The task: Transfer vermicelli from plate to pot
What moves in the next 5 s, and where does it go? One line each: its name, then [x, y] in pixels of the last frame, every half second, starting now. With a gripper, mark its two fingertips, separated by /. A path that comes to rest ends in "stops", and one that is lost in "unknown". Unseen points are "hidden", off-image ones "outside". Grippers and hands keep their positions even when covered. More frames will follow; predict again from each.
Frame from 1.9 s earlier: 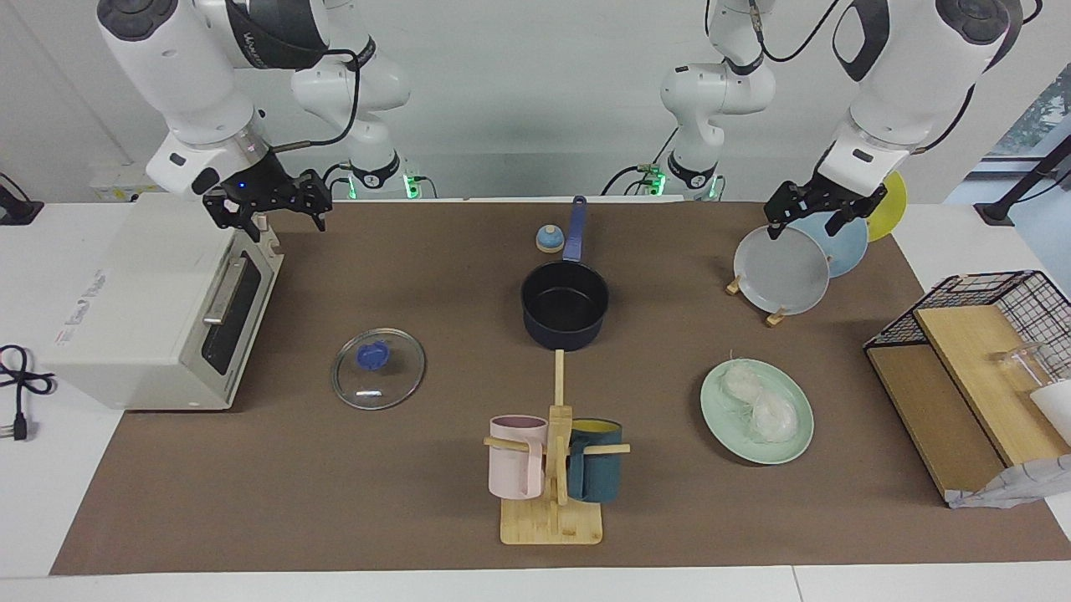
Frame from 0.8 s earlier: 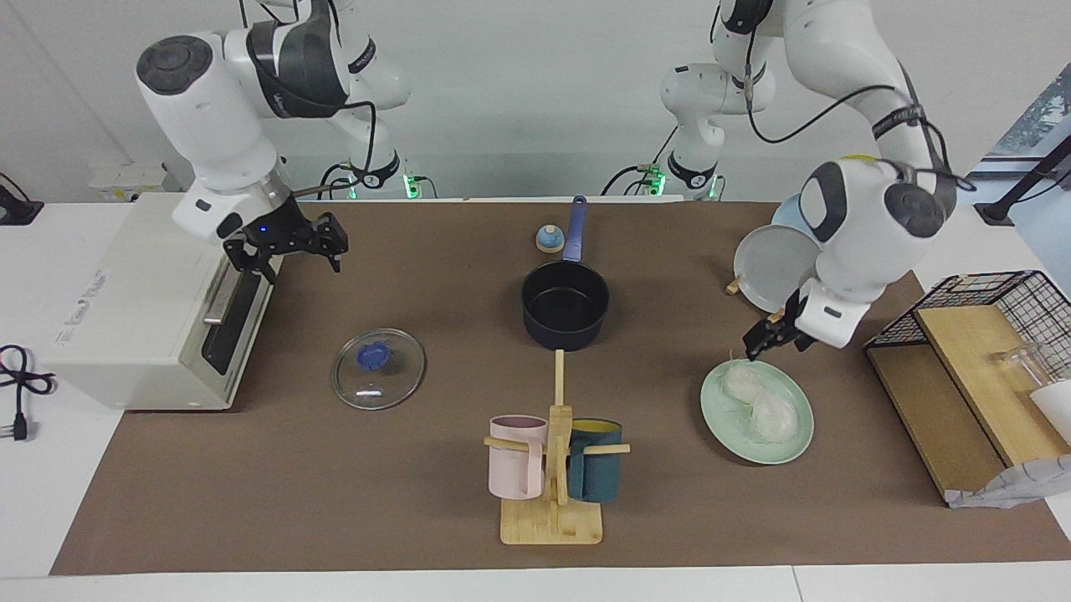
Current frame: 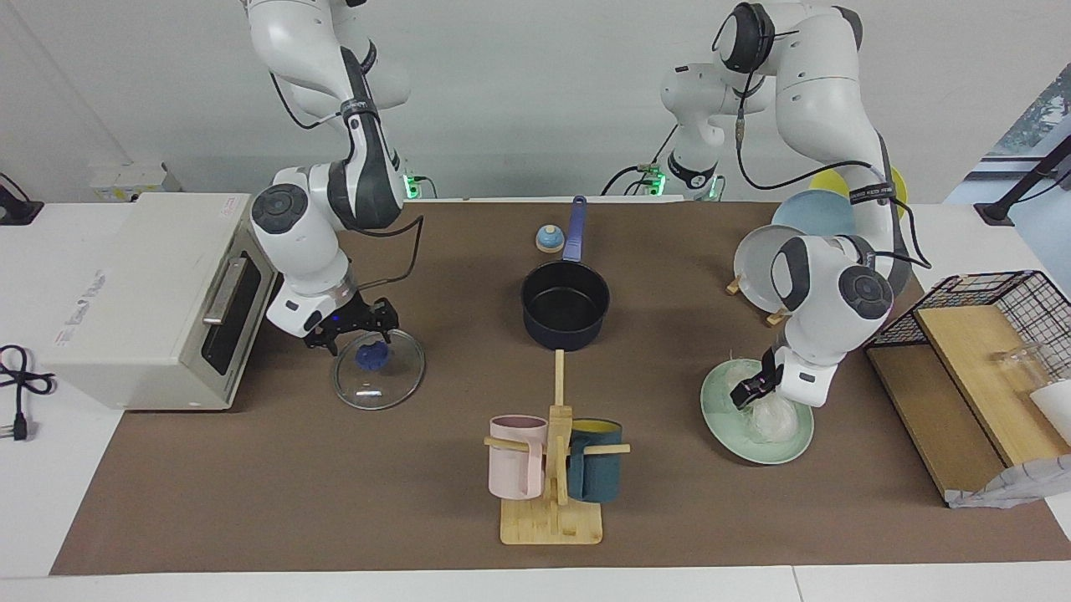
white vermicelli bundle: [760, 403] [760, 402] [748, 377] [593, 272] [569, 287] [569, 300] stops
glass lid with blue knob: [378, 368] [378, 368] [378, 368] [379, 368] [373, 364] [389, 349] [412, 334] [472, 313] [543, 297] [565, 293] [566, 293]
robot's left gripper: [741, 406]/[776, 389] [759, 410]/[770, 405] [741, 342]/[752, 338] [588, 257]/[601, 256] [561, 281]/[572, 278] [565, 300]/[576, 298] [589, 279]/[632, 271] [739, 264]/[790, 257] [766, 260]/[818, 256] [775, 237]/[830, 231] [773, 234]/[827, 228]
robot's right gripper: [337, 354]/[386, 343] [357, 370]/[404, 356] [359, 373]/[402, 358] [364, 373]/[396, 361] [362, 367]/[391, 356] [365, 352]/[396, 339] [397, 334]/[429, 322] [486, 300]/[518, 294] [549, 283]/[579, 280] [557, 283]/[586, 280] [559, 286]/[587, 284]

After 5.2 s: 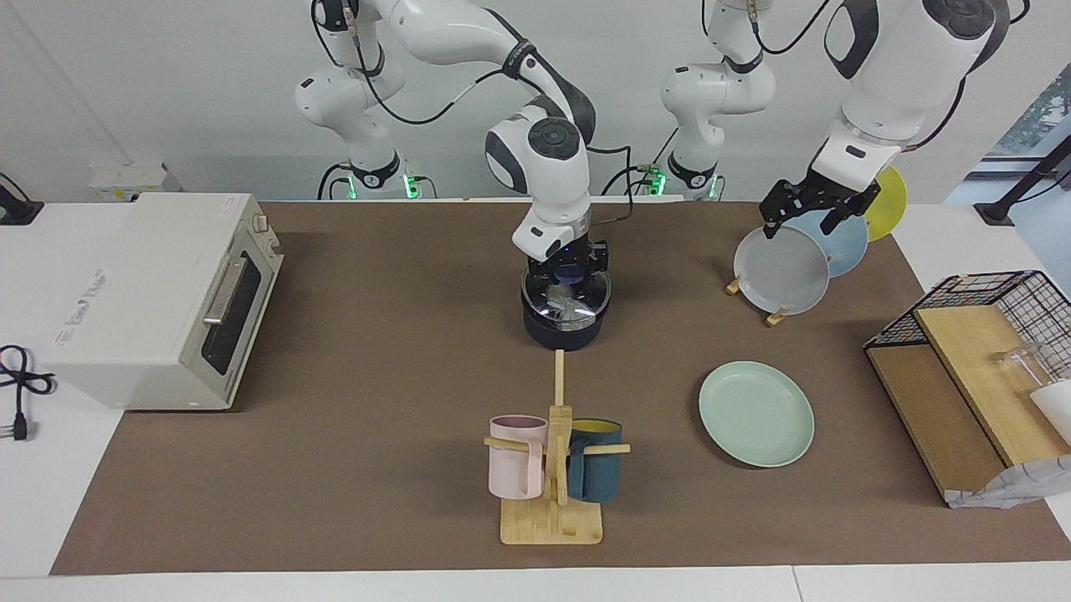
robot's right gripper: [558, 286]/[587, 284] [560, 289]/[589, 286] [560, 290]/[589, 287] [558, 293]/[587, 289] [554, 295]/[584, 291] [546, 294]/[592, 288] [539, 300]/[586, 295] [538, 306]/[584, 302] [538, 307]/[584, 303] [533, 304]/[579, 299] [490, 283]/[543, 276]

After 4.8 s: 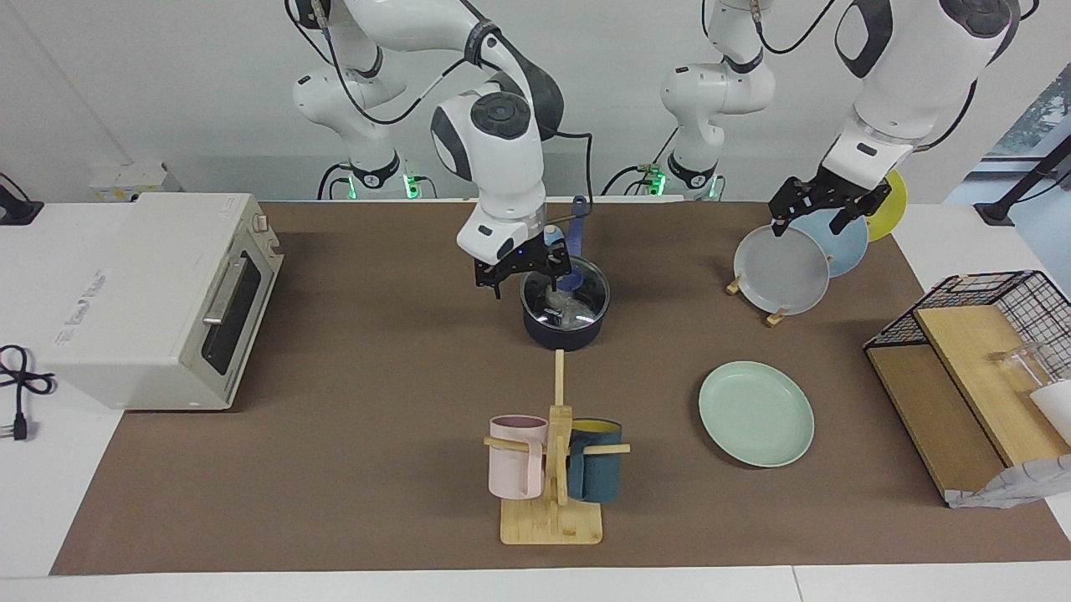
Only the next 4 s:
robot's right gripper: [501, 297]/[552, 290] [453, 252]/[509, 247] [319, 222]/[379, 219] [276, 225]/[335, 219] [257, 236]/[317, 231] [254, 237]/[314, 233] [231, 234]/[292, 232] stops

